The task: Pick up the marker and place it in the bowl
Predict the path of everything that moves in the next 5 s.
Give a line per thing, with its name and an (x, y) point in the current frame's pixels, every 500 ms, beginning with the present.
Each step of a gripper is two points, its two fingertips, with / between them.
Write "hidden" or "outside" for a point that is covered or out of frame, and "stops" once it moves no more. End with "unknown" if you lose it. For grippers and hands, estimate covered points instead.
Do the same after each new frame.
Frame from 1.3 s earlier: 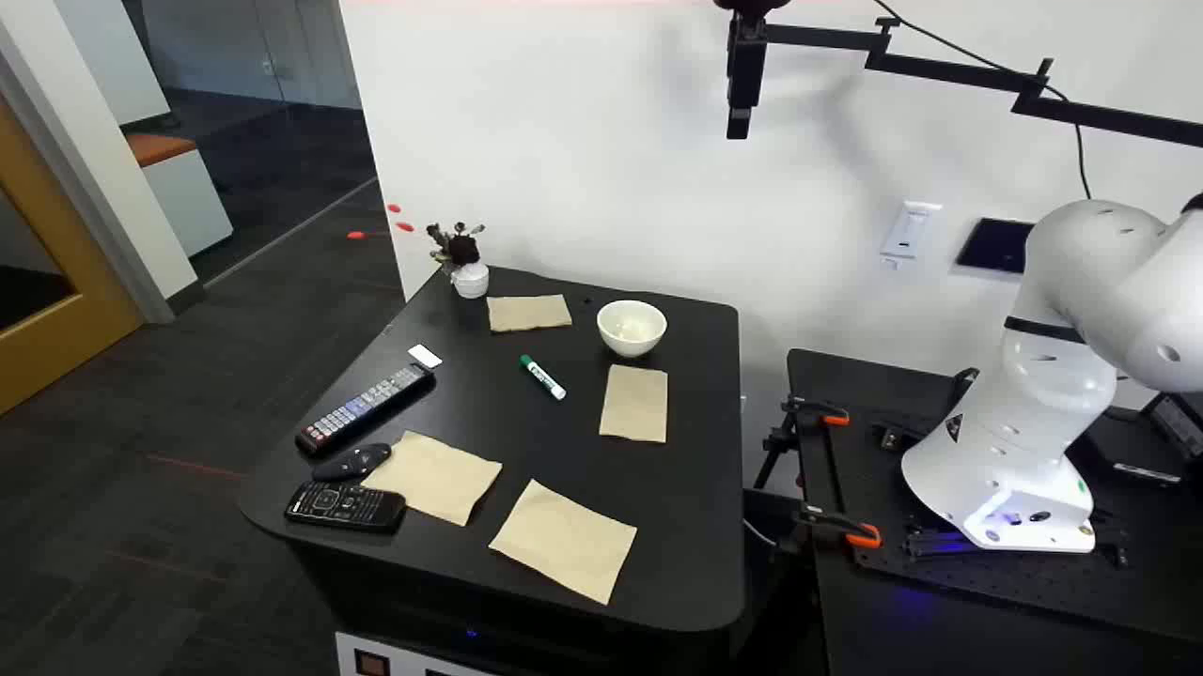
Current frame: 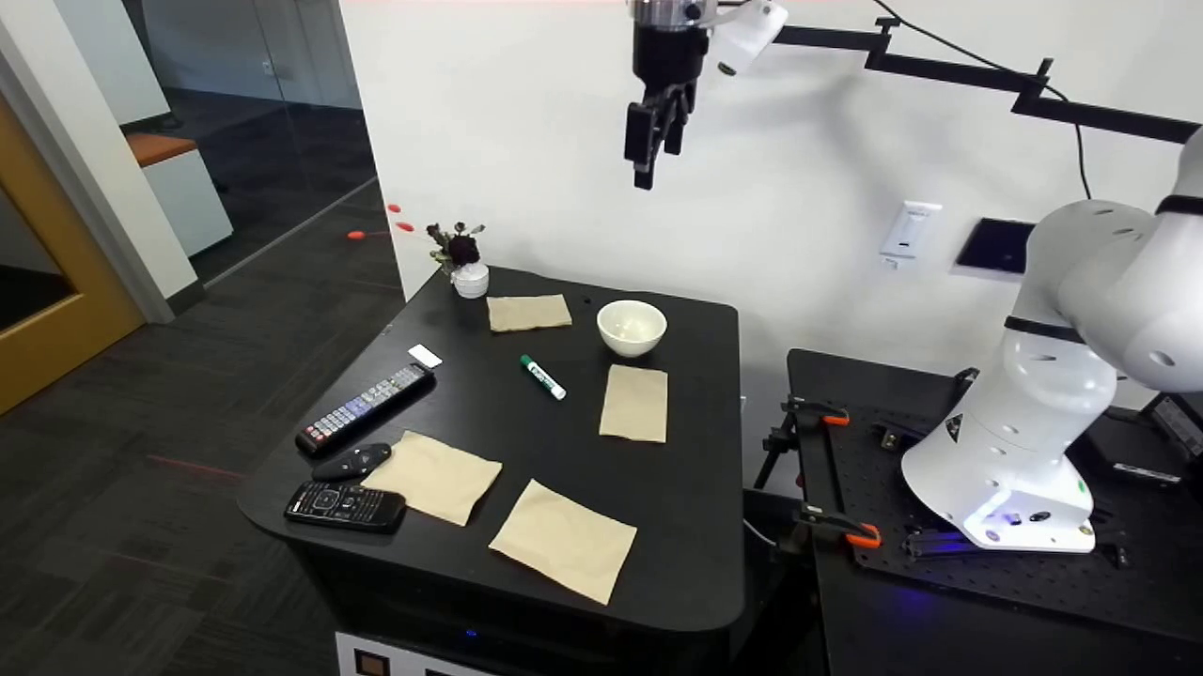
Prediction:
gripper: (669, 153)/(644, 185) (617, 210)/(584, 238) (592, 257)/(558, 281) (597, 292)/(562, 317) (595, 294)/(560, 319) (589, 311)/(554, 335) (570, 324)/(534, 347) (559, 335)/(522, 357) (555, 348)/(518, 370) (557, 360)/(527, 378) (549, 369)/(539, 375)

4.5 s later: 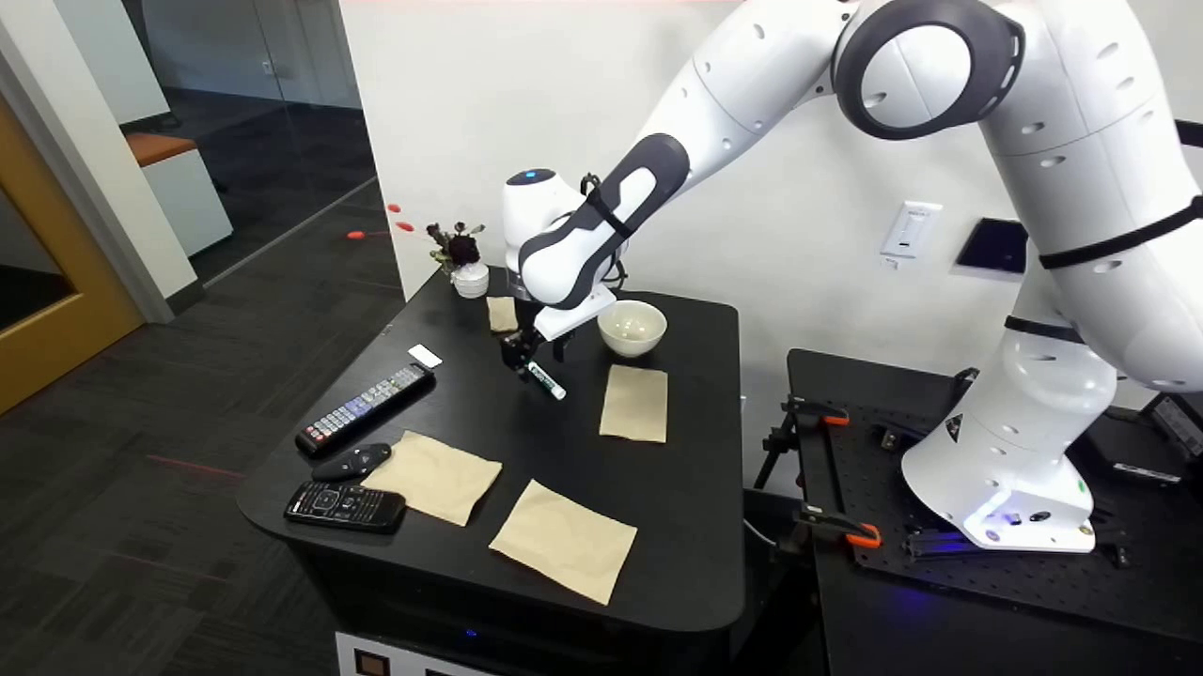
green and white marker: (543, 376) (547, 365) (550, 354) (556, 340) (570, 316) (591, 289) (613, 284) (626, 296) (633, 299) (626, 313) (631, 315)
gripper: (558, 359)/(526, 378) (549, 368)/(538, 375) (548, 365)/(540, 369) (557, 334)/(549, 338) (569, 307)/(560, 309) (594, 278)/(585, 280) (614, 276)/(605, 277) (629, 288)/(620, 290) (637, 290)/(628, 292) (646, 285)/(614, 291) (649, 282)/(603, 290)

